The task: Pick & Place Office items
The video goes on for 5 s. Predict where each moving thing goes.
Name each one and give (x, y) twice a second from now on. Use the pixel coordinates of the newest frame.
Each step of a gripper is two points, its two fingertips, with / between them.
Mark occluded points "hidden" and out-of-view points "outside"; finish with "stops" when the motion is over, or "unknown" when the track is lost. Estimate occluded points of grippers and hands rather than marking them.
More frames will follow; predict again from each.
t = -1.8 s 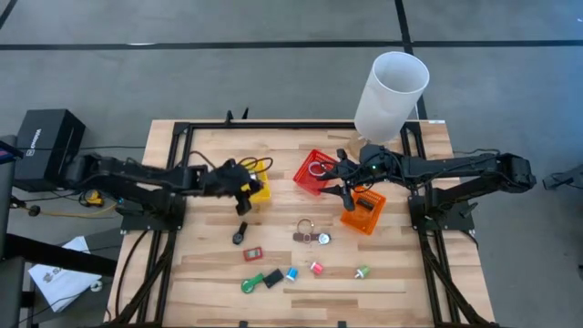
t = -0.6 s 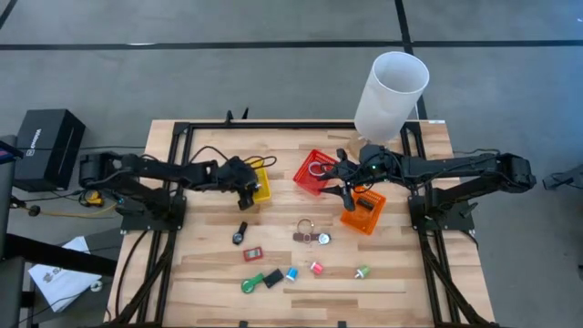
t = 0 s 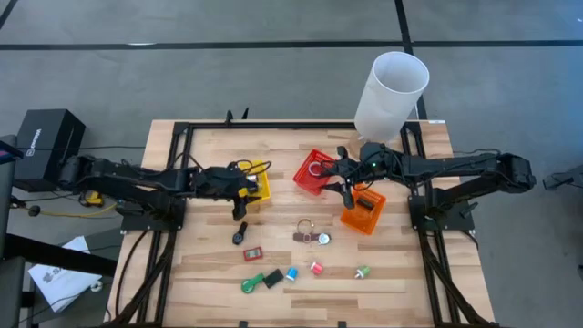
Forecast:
brown strap wristwatch: (312, 238) (312, 238) (312, 238) (312, 238) (312, 238) hidden hidden hidden (319, 157) hidden hidden
robot's right gripper: (318, 188)/(317, 179) (305, 225)/(303, 211) (305, 243)/(304, 229) (306, 242)/(306, 229) (307, 239)/(307, 232) (309, 235)/(309, 233) (314, 224)/(314, 224) (327, 193)/(327, 193) (316, 155)/(316, 155) (308, 165)/(308, 165) (317, 174)/(317, 172)

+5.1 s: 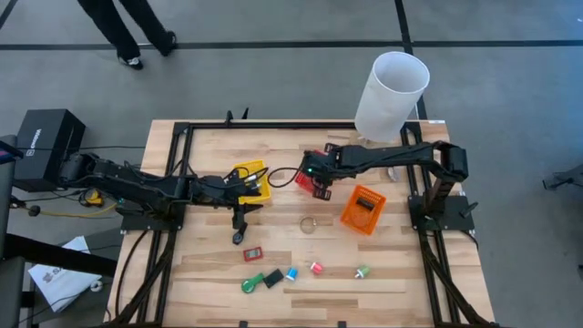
small red rectangular case: (253, 254) (253, 254) (253, 254) (253, 254) (253, 254) (253, 254) (253, 254) (253, 254) (253, 251) (261, 240) (267, 234)
robot's left gripper: (261, 195)/(263, 205) (261, 195)/(263, 205) (261, 195)/(263, 205) (261, 195)/(263, 205) (261, 205)/(262, 215) (260, 250)/(257, 261) (260, 245)/(259, 258) (258, 244)/(256, 260) (258, 246)/(257, 256) (264, 235)/(265, 244) (268, 230)/(268, 238)
robot's right gripper: (320, 175)/(320, 172) (316, 188)/(317, 182) (310, 224)/(310, 217) (317, 236)/(317, 229) (311, 240)/(311, 234) (308, 239)/(307, 233) (307, 236)/(305, 228) (305, 240)/(302, 224) (302, 238)/(299, 223) (294, 242)/(288, 227) (275, 244)/(268, 232)

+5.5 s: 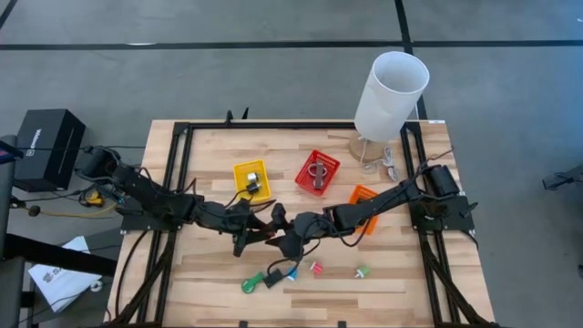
small red rectangular case: (271, 231) (271, 233) (271, 234) (276, 239) (302, 236) hidden hidden hidden hidden hidden hidden
robot's right gripper: (265, 242)/(260, 231) (263, 239)/(260, 233) (262, 238)/(261, 235) (272, 241)/(270, 238) (295, 237)/(294, 234) (340, 220)/(340, 217) (360, 211)/(360, 207) (359, 214)/(360, 211) (352, 213)/(354, 211) (351, 212)/(355, 204) (336, 219)/(338, 207)

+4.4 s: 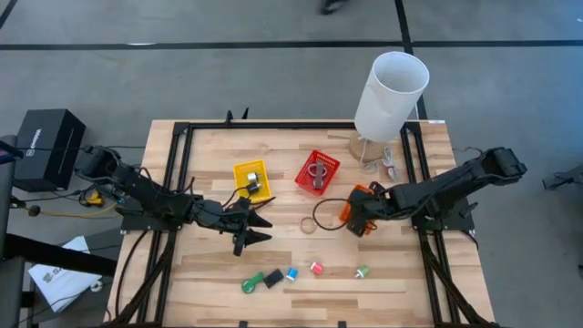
robot's left gripper: (272, 227)/(272, 237) (271, 230)/(270, 242) (271, 238)/(269, 251) (283, 247)/(280, 262) (283, 246)/(280, 261) (278, 251)/(275, 266) (263, 256)/(257, 272) (262, 248)/(258, 263) stops
robot's right gripper: (350, 212)/(354, 205) (340, 217)/(342, 205) (329, 226)/(327, 214) (322, 227)/(319, 215) (312, 228)/(309, 217) (293, 258)/(286, 244) (295, 273)/(285, 260) (295, 282)/(285, 271) (297, 283)/(287, 273) (297, 280)/(288, 271) (293, 274)/(288, 269)

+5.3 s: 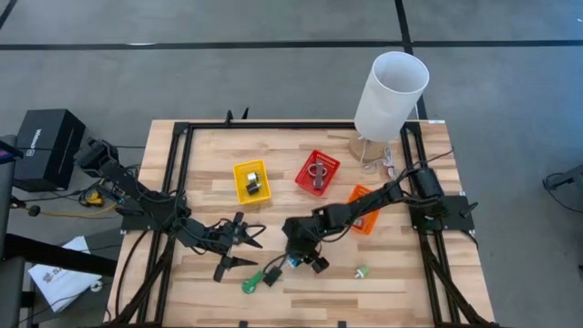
blue and white charger: (294, 261) (292, 224) (287, 224) (283, 224) (280, 224) (279, 223) (277, 218) (273, 205) (270, 192) (263, 187) (257, 182)
robot's left gripper: (262, 248)/(258, 263) (271, 233)/(270, 247) (277, 220)/(277, 232) (282, 217)/(282, 230) (285, 215)/(285, 228) (285, 217)/(285, 226) (285, 217)/(285, 225) (279, 203)/(280, 212) (272, 187)/(275, 195) (259, 179)/(262, 188) (256, 179)/(259, 186)
robot's right gripper: (296, 264)/(291, 258) (293, 230)/(291, 223) (287, 228)/(286, 222) (282, 228)/(281, 222) (280, 226)/(279, 220) (280, 226)/(279, 220) (280, 225)/(279, 216) (300, 210)/(301, 201) (311, 201)/(313, 190) (322, 179)/(326, 166) (320, 212)/(322, 197)

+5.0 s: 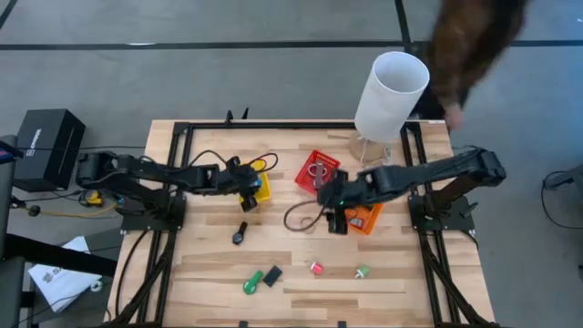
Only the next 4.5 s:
robot's right gripper: (320, 212)/(322, 197) (316, 232)/(316, 218) (318, 243)/(318, 228) (309, 249)/(309, 234) (302, 245)/(303, 231) (303, 240)/(304, 227) (305, 238)/(306, 228) (307, 232)/(307, 230) (311, 208)/(311, 207) (315, 182)/(315, 181)

